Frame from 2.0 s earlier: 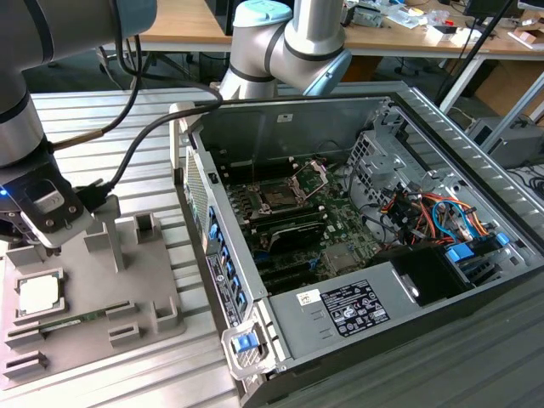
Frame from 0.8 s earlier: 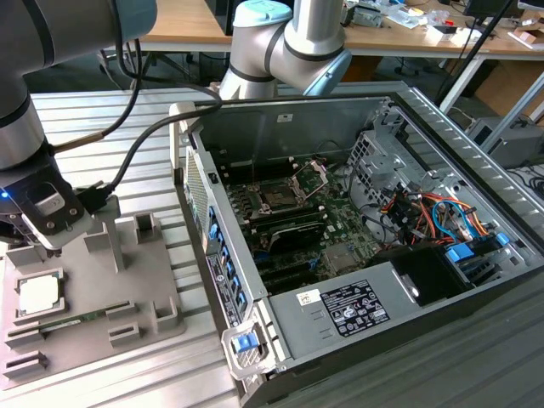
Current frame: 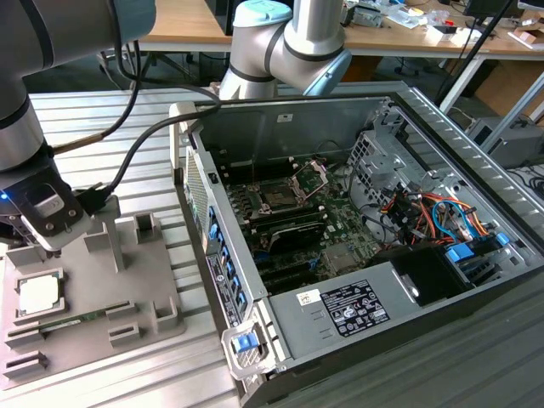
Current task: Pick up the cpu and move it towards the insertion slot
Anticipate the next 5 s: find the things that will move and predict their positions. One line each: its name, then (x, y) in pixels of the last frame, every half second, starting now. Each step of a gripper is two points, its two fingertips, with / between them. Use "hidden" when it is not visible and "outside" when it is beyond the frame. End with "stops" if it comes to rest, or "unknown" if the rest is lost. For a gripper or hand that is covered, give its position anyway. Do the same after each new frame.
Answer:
black robot gripper: (49, 258)/(58, 257) (48, 258)/(56, 257) (46, 259)/(54, 258) (44, 259)/(53, 258) (43, 260)/(52, 259) (43, 260)/(51, 260) stops

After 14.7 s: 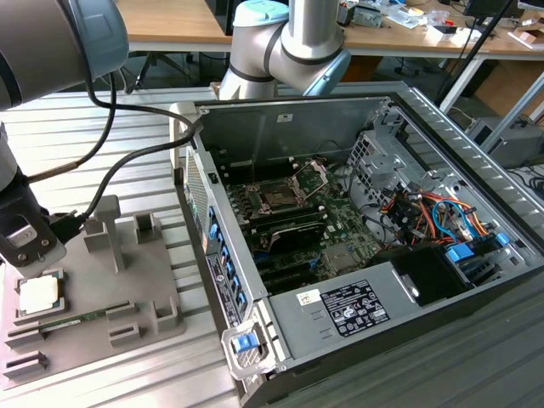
black robot gripper: (31, 276)/(40, 275) (31, 279)/(40, 278) (32, 281)/(40, 280) (32, 283)/(41, 282) (33, 285)/(41, 284) (33, 287)/(41, 286) (33, 289)/(42, 289) (34, 292)/(42, 291) (34, 294)/(42, 293) (34, 296)/(43, 295) (35, 299)/(43, 298)

